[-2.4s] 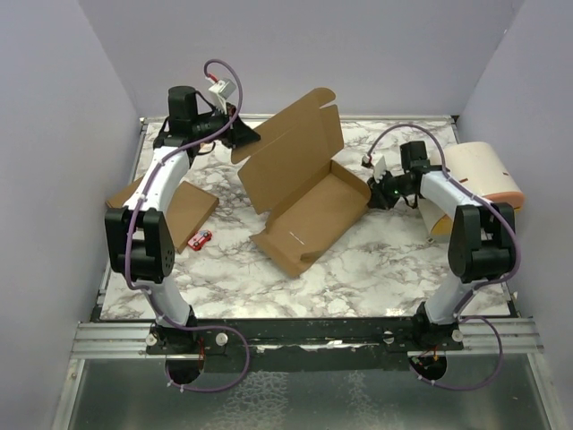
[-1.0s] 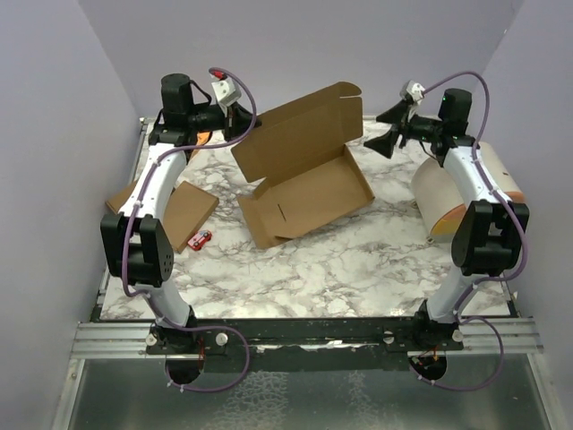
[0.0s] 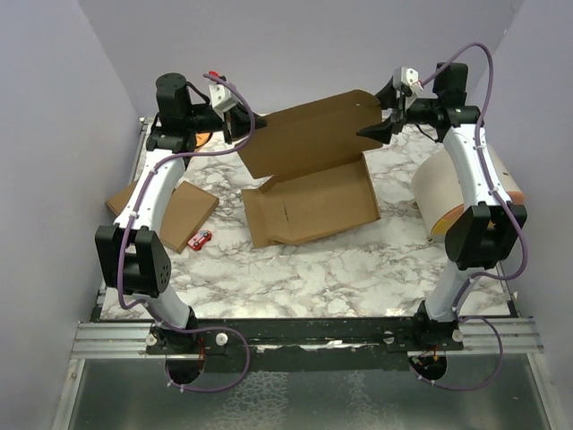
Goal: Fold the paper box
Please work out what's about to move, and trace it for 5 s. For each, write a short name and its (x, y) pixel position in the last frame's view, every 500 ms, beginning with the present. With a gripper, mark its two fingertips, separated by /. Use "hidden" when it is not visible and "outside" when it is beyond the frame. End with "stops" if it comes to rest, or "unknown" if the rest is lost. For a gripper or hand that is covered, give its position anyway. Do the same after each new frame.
brown cardboard box: (312, 170) (310, 172) (309, 175) (308, 177) (307, 179) (308, 178) (307, 178) (306, 181) (304, 183) (303, 185) (301, 187)
robot's left gripper: (266, 122)/(266, 122) (268, 123)/(268, 123) (247, 125)/(253, 134) (216, 189)/(230, 187) (230, 204)/(244, 202) (244, 196)/(244, 196) (250, 193)/(251, 193) (245, 192)/(246, 192) (240, 193)/(240, 193) (246, 184)/(247, 185) (240, 177)/(241, 177)
robot's right gripper: (358, 131)/(359, 108) (356, 127)/(356, 123) (355, 137)/(355, 136) (355, 143)/(355, 141) (355, 143)/(355, 142) (355, 144)/(355, 142) (355, 145)/(355, 144) (355, 150)/(355, 149) (354, 155)/(354, 153) stops

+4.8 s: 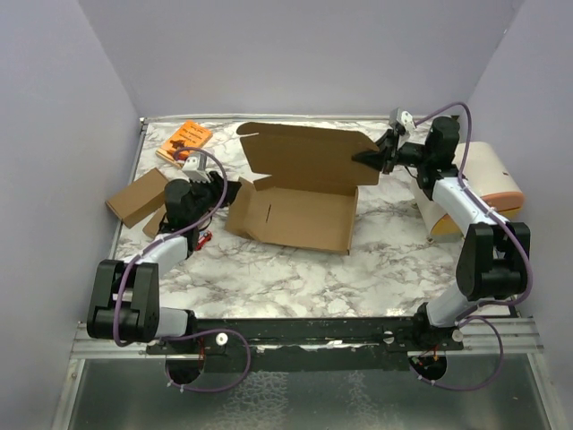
brown cardboard box: (302, 187) (301, 187) (301, 188) (301, 189) (301, 192) (300, 193) (300, 190) (302, 174) (303, 168) (304, 174) (303, 179)
robot's left gripper: (234, 182)/(241, 182) (244, 172)/(245, 172) (257, 178)/(257, 178) (268, 191)/(268, 191) (258, 194)/(260, 194) (226, 200)/(242, 199) (241, 198)/(241, 198) (244, 178)/(245, 178) (253, 169)/(253, 169) (258, 175)/(260, 176) (258, 177)/(270, 180)

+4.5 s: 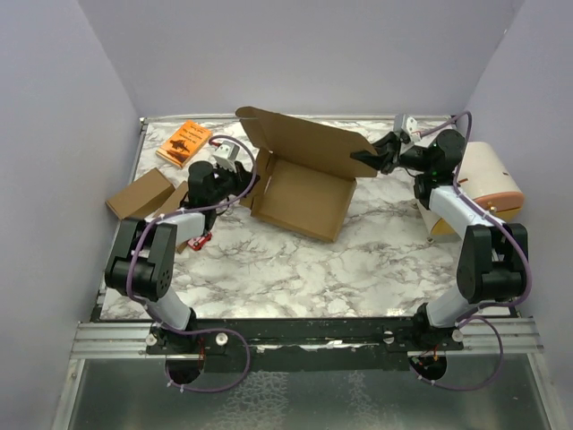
brown cardboard box: (304, 174) (303, 179) (302, 184) (302, 187) (303, 187) (304, 187) (304, 187) (306, 190) (310, 193) stops
robot's left gripper: (258, 175)/(260, 176) (258, 177)/(270, 180) (250, 180)/(260, 179) (250, 184)/(257, 180) (254, 186)/(254, 182) (255, 188)/(255, 188) (253, 194)/(256, 192) (259, 195)/(262, 192) (268, 204)/(273, 201) (269, 206)/(277, 202) (268, 207)/(277, 202)

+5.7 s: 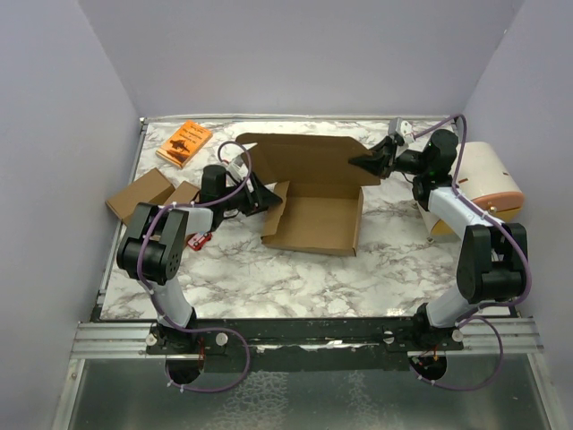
robot's left gripper: (272, 206)/(282, 200) (273, 211)/(284, 206) (275, 211)/(288, 205) (274, 209)/(285, 202) (275, 208)/(282, 199) (273, 214)/(281, 207) (273, 216)/(280, 209) (271, 215)/(276, 207) (268, 220)/(272, 211) stops

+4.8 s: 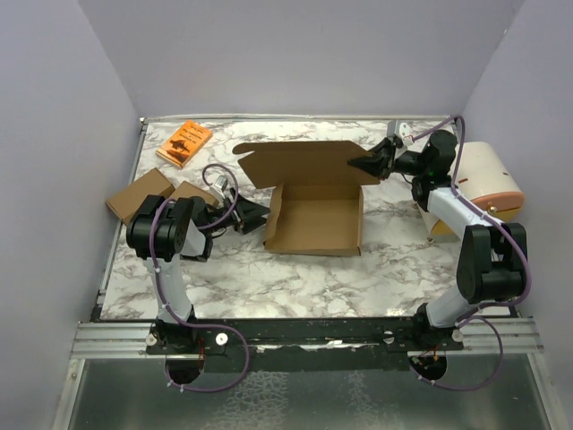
brown cardboard box: (311, 195) (309, 196) (307, 194) (307, 194) (296, 186) (291, 184) (288, 181) (286, 182) (286, 189) (286, 195) (286, 196)
robot's left gripper: (268, 218)/(270, 209) (270, 216)/(278, 209) (271, 219)/(272, 219) (271, 218)/(271, 218) (261, 202)/(261, 202) (254, 186)/(255, 186) (250, 181)/(250, 181) (246, 179)/(250, 179) (241, 187)/(253, 189) (243, 199)/(255, 200) (250, 208)/(250, 208)
robot's right gripper: (348, 160)/(348, 159) (347, 161)/(347, 160) (347, 162)/(347, 160) (345, 163)/(345, 161) (339, 159)/(339, 156) (335, 158)/(335, 156) (326, 159)/(326, 157) (324, 162)/(325, 160) stops

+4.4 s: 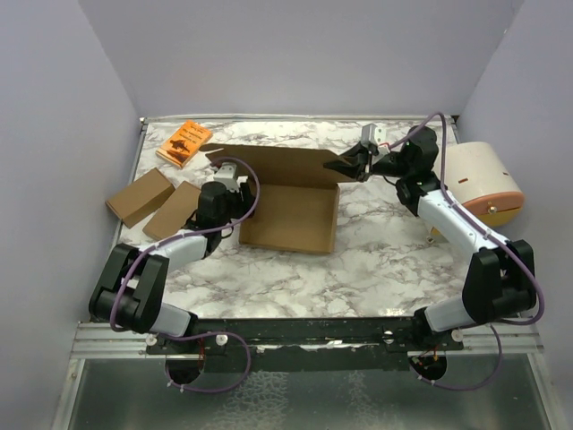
robot's left gripper: (241, 198)/(255, 199) (249, 207)/(250, 207) (246, 200)/(255, 200) (242, 204)/(252, 204) (244, 206)/(254, 206) (243, 207)/(254, 206) (241, 207)/(252, 206) (209, 208)/(220, 207) (198, 234)/(216, 232) (194, 236)/(213, 234) (194, 239)/(215, 237)
robot's right gripper: (324, 164)/(324, 162) (323, 165)/(323, 164) (323, 167)/(323, 166) (326, 169)/(327, 167) (329, 169)/(329, 166) (332, 179)/(337, 163) (336, 175)/(341, 160) (337, 175)/(339, 165) stops

